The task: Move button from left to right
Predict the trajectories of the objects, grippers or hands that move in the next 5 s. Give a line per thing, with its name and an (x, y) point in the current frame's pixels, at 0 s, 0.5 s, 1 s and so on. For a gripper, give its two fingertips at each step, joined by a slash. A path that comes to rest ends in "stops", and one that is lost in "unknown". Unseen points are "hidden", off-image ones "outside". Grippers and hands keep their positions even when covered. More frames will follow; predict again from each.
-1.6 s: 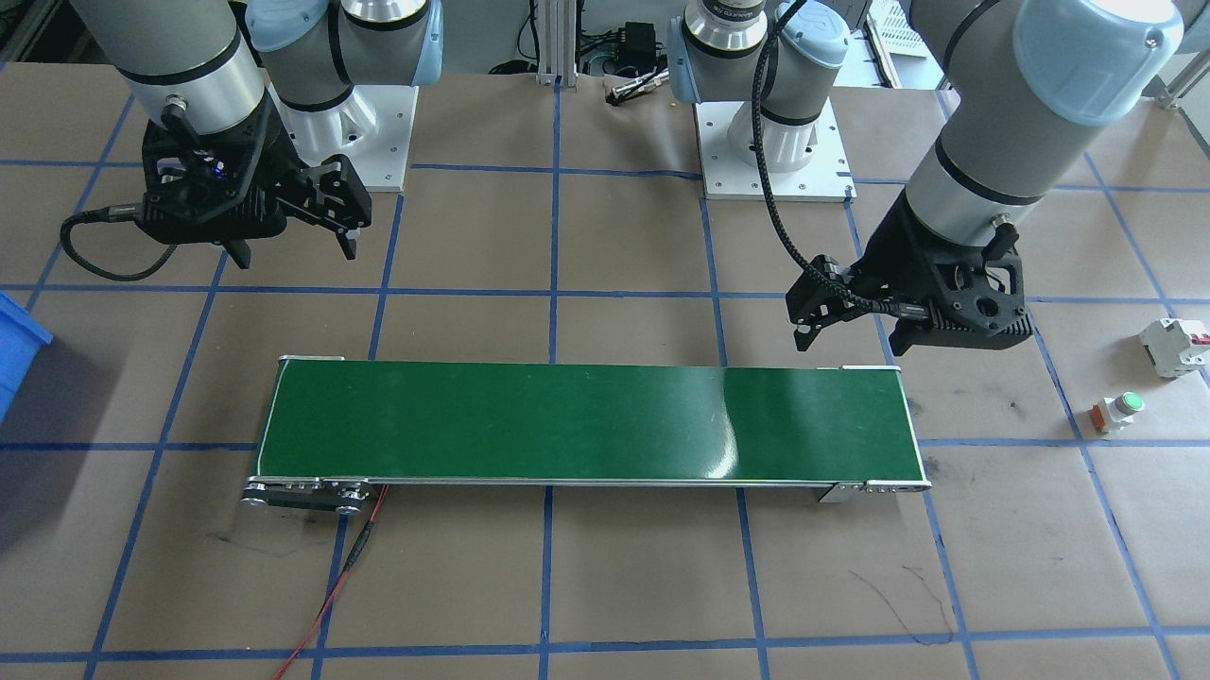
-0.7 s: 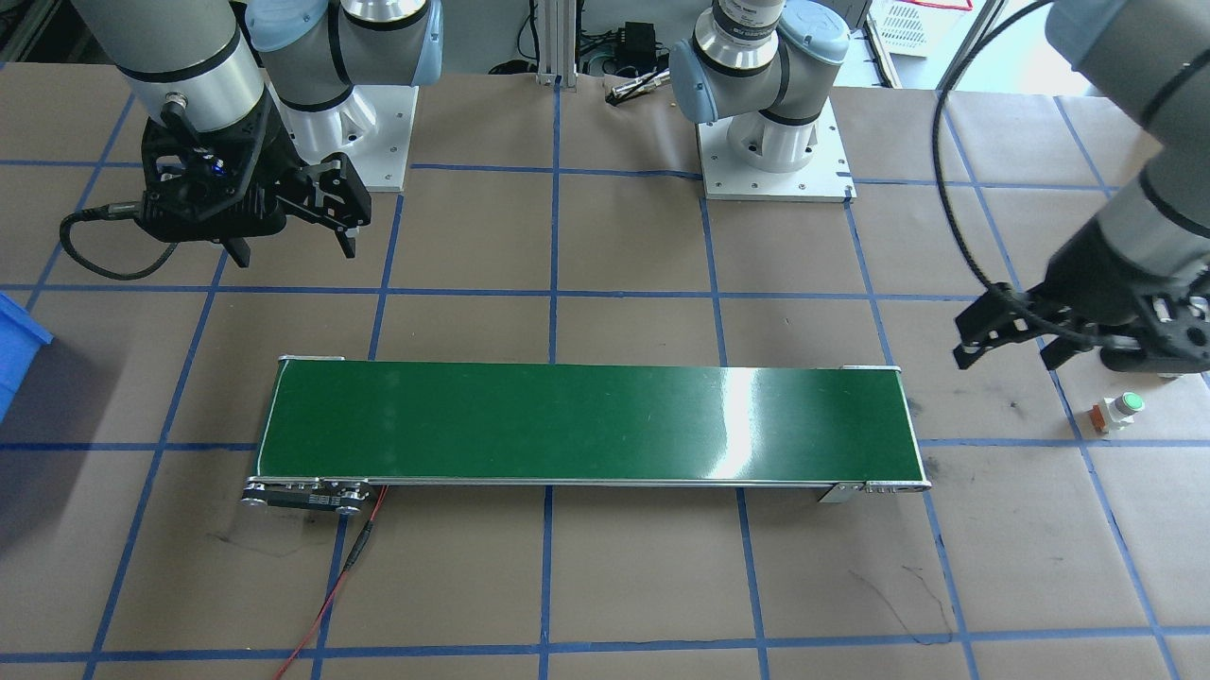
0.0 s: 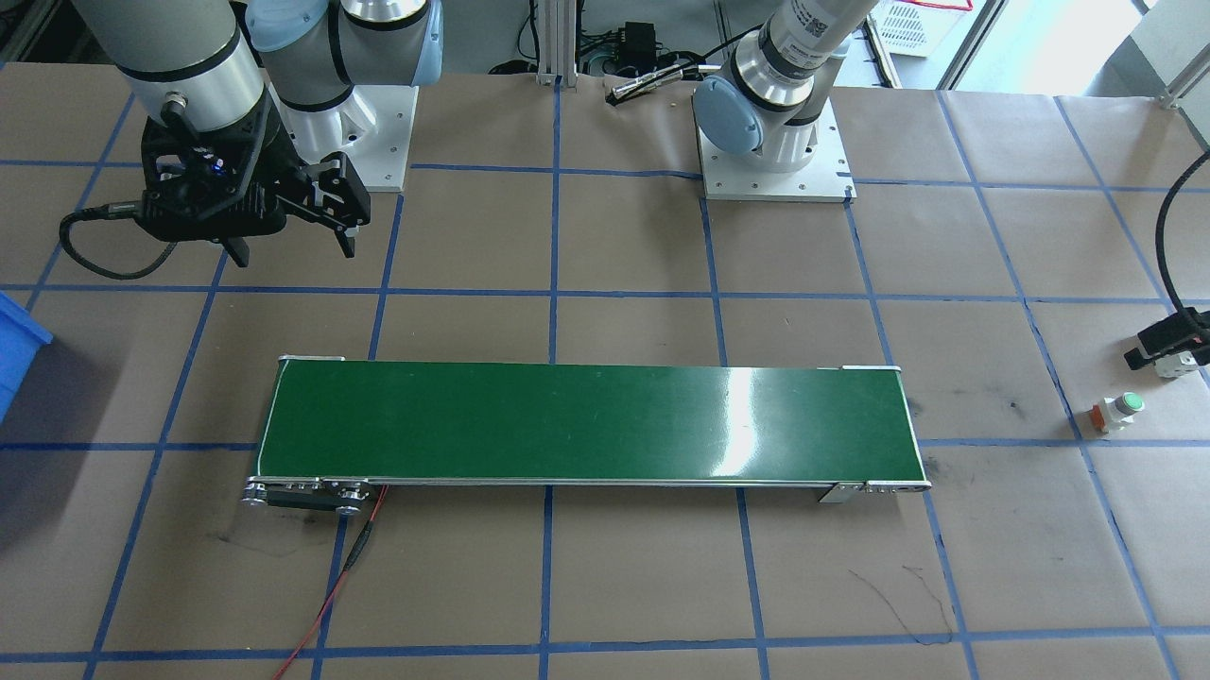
green-capped push button: (1117, 412) (1117, 412) (1117, 412) (1117, 412) (1118, 406) (1121, 395) (1123, 383) (1081, 398) (1030, 419) (981, 435) (942, 426)
left gripper: (350, 255)/(244, 264) (353, 253)/(247, 264) (357, 252)/(251, 263) (357, 252)/(251, 264) (357, 255)/(251, 266) (357, 257)/(250, 268) (357, 260)/(250, 270) (357, 260)/(250, 270) (357, 259)/(251, 270) (357, 263)/(251, 274) (353, 294)/(246, 304)
right gripper: (1131, 366)/(1208, 370) (1116, 384)/(1167, 393) (1102, 402)/(1125, 416) (1088, 413)/(1111, 422) (1086, 409)/(1111, 417) (1095, 395)/(1115, 407) (1105, 380)/(1120, 397) (1064, 393)/(1079, 411) (1013, 411)/(1028, 430) (963, 426)/(979, 447) (925, 418)/(940, 438)

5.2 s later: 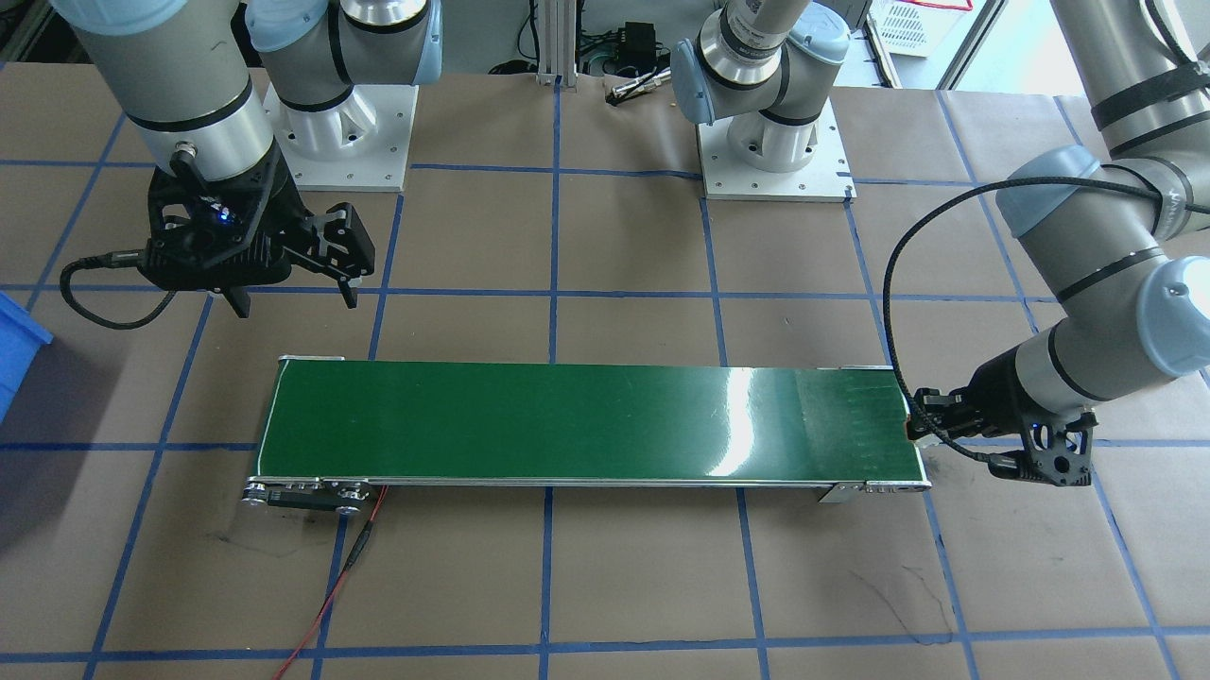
green-capped push button: (928, 423) (901, 417) (870, 413) (835, 411) (800, 410) (765, 410) (731, 410) (696, 409) (662, 408) (627, 408) (592, 408)
left gripper: (352, 306)/(244, 315) (353, 306)/(245, 317) (355, 307)/(247, 318) (356, 307)/(249, 319) (366, 323)/(263, 333) (381, 350)/(289, 357) (395, 376)/(312, 380) stops
right gripper: (911, 416)/(926, 434) (891, 405)/(906, 427) (872, 384)/(908, 405) (853, 352)/(930, 371) (843, 330)/(936, 345) (840, 316)/(929, 328) (838, 303)/(923, 312) (838, 312)/(924, 320) (830, 314)/(917, 323) (816, 311)/(906, 322) (803, 308)/(894, 321)

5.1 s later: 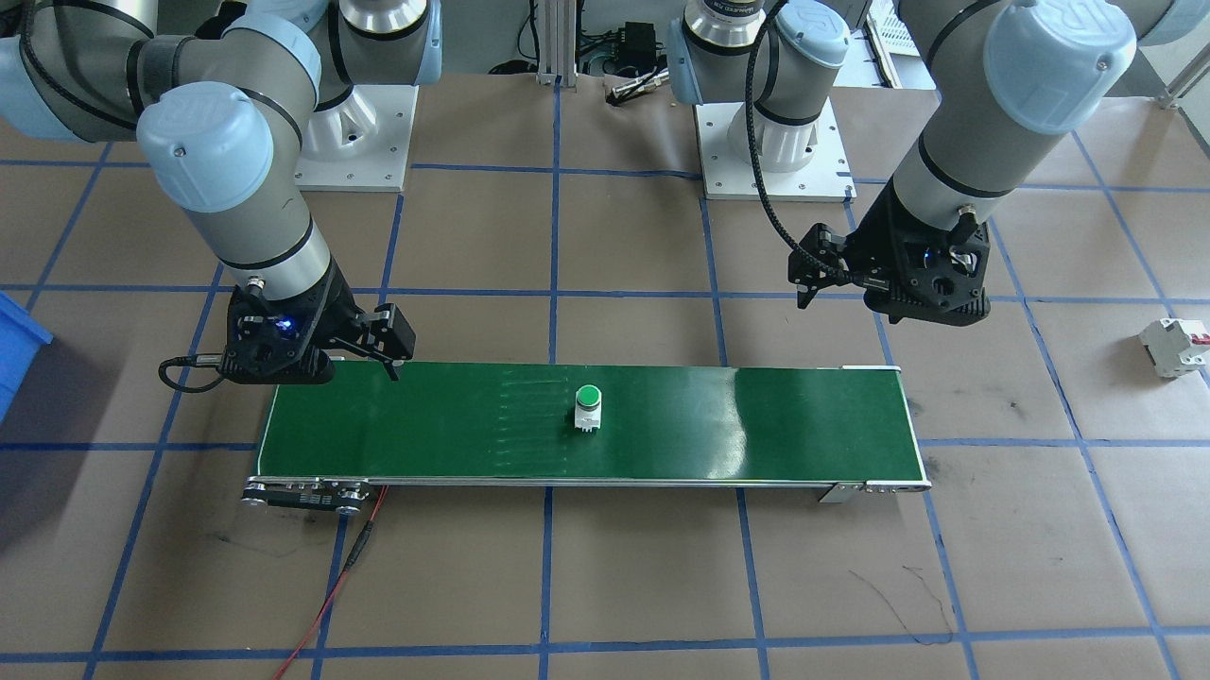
green-capped push button: (588, 408) (550, 408) (513, 408) (475, 408) (435, 405) hidden hidden hidden hidden hidden hidden
left gripper: (397, 378)/(312, 382) (421, 384)/(339, 389) (444, 391)/(366, 397) (467, 397)/(392, 405) (467, 401)/(406, 415) (430, 403)/(387, 421) (384, 404)/(360, 426) (256, 413)/(242, 444) (163, 419)/(153, 457) outside outside

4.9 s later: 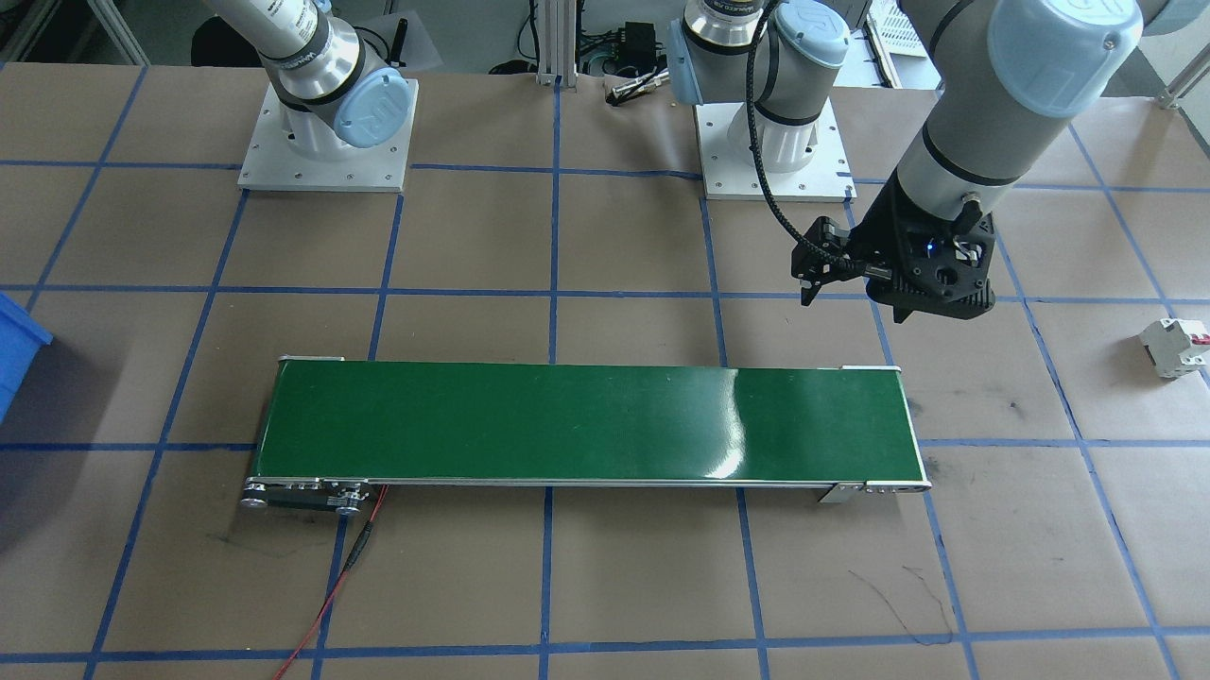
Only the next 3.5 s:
left gripper: outside outside outside outside outside (32, 261)/(0, 261) (172, 258)/(109, 258) (395, 253)/(284, 253)

